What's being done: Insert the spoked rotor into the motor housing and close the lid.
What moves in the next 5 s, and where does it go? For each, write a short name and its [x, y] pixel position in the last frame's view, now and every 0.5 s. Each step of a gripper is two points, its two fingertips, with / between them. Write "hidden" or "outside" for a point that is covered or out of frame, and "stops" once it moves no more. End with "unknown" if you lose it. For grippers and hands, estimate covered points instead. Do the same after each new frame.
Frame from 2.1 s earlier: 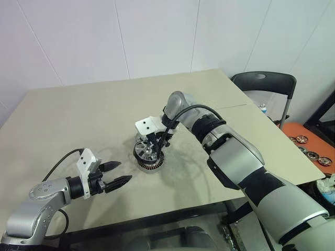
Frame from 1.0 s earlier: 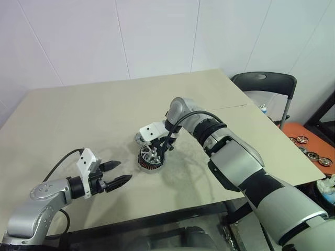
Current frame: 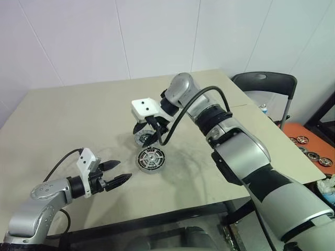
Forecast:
left gripper: [121, 162]/[132, 174] [116, 161]/[128, 173] [112, 162]/[124, 174] [111, 162]/[123, 174] [110, 163]/[122, 175] [109, 162]/[121, 174] [112, 160]/[123, 173] [118, 164]/[129, 177] stops
right gripper: [133, 133]/[142, 147] [137, 133]/[143, 139] [143, 137]/[145, 139] [142, 140]/[144, 142] [144, 151]/[145, 153] [147, 161]/[148, 162] [148, 141]/[150, 143] [156, 142]/[158, 145] [158, 151]/[160, 154] [155, 155]/[158, 159] [155, 155]/[160, 161]

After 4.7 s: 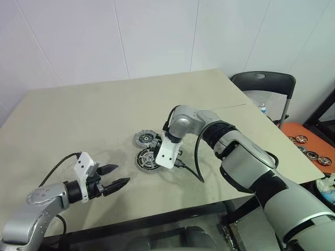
spoked metal rotor: [150, 158] [150, 158] [150, 158] [152, 154] [155, 154] [149, 158] [142, 162] [144, 162] stops
round motor housing: [150, 161] [150, 161] [150, 160] [151, 157] [155, 157] [149, 160] [142, 163] stops
round gray lid: [146, 139] [147, 139] [149, 139] [159, 140] [176, 149] [174, 152] [172, 156] stops
left gripper: [119, 166]/[130, 178] [117, 166]/[129, 179] [118, 166]/[130, 178] [120, 164]/[132, 177] [125, 162]/[137, 174] [125, 164]/[137, 175] [125, 165]/[137, 177] [123, 163]/[134, 176] [113, 156]/[125, 168] [114, 149]/[125, 161] [116, 149]/[127, 161]
right gripper: [154, 155]/[159, 161] [157, 155]/[161, 161] [158, 153]/[168, 161] [158, 149]/[169, 159] [158, 154]/[166, 163] [149, 157]/[155, 168] [140, 161]/[144, 173] [137, 145]/[142, 157] [171, 127]/[168, 135] [195, 158]/[194, 159] [192, 156]/[192, 158]

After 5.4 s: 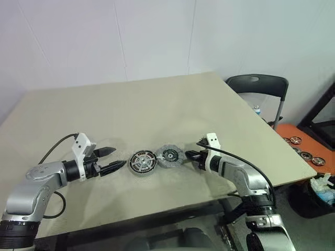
round gray lid: [170, 156] [169, 156] [167, 149] [161, 150] [158, 151] [148, 155] [142, 164] stops
left gripper: [116, 149]/[127, 161] [117, 149]/[127, 161] [116, 149]/[127, 161] [116, 150]/[127, 162] [116, 151]/[127, 163] [116, 154]/[127, 166] [113, 158]/[126, 169] [111, 158]/[124, 169] [113, 154]/[125, 165] [110, 163]/[120, 177] [112, 166]/[123, 183]
right gripper: [185, 152]/[186, 155] [177, 152]/[178, 155] [169, 154]/[170, 157] [153, 131]/[153, 133] [153, 135]/[153, 138] [118, 145]/[117, 147] [124, 152]/[124, 154] [129, 148]/[128, 150] [158, 134]/[158, 136] [155, 143]/[154, 157] [150, 151]/[150, 169]

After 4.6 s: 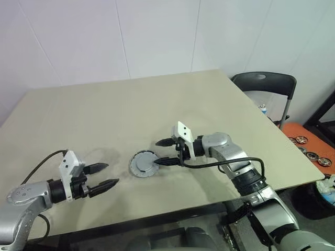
round gray lid: [145, 164] [145, 164] [145, 164] [145, 164] [145, 164] [144, 163] [143, 162] [140, 159] stops
right gripper: [155, 144]/[153, 162] [149, 153]/[149, 170] [145, 153]/[145, 171] [143, 152]/[143, 172] [143, 152]/[143, 172] [143, 152]/[141, 170] [143, 151]/[140, 168] [142, 148]/[138, 165] stops

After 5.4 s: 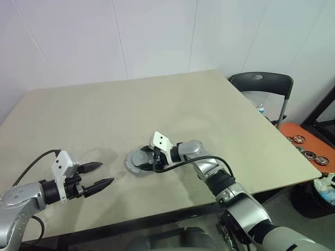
left gripper: [103, 164]/[115, 178] [104, 163]/[116, 177] [105, 164]/[117, 178] [105, 163]/[117, 177] [105, 161]/[117, 175] [105, 161]/[117, 174] [105, 160]/[118, 174] [106, 159]/[118, 174] [116, 157]/[127, 170] [133, 158]/[135, 160] [137, 159]/[139, 161]

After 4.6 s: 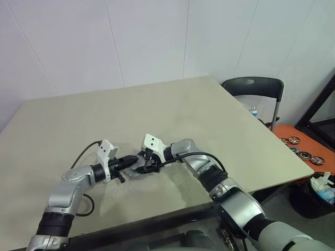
left gripper: [137, 157]/[139, 158] [137, 160]/[138, 161] [137, 163]/[138, 164] [136, 161]/[138, 163] [136, 159]/[138, 161] [136, 157]/[137, 159] [135, 155]/[136, 157] [132, 158]/[133, 160] [131, 161]/[132, 163] stops
right gripper: [138, 154]/[134, 170] [138, 154]/[134, 171] [138, 155]/[134, 171] [140, 155]/[136, 171] [144, 154]/[140, 170] [148, 154]/[144, 170] [152, 144]/[146, 156] [160, 147]/[153, 155] [160, 150]/[153, 158] [159, 153]/[156, 156] [151, 159]/[150, 161]

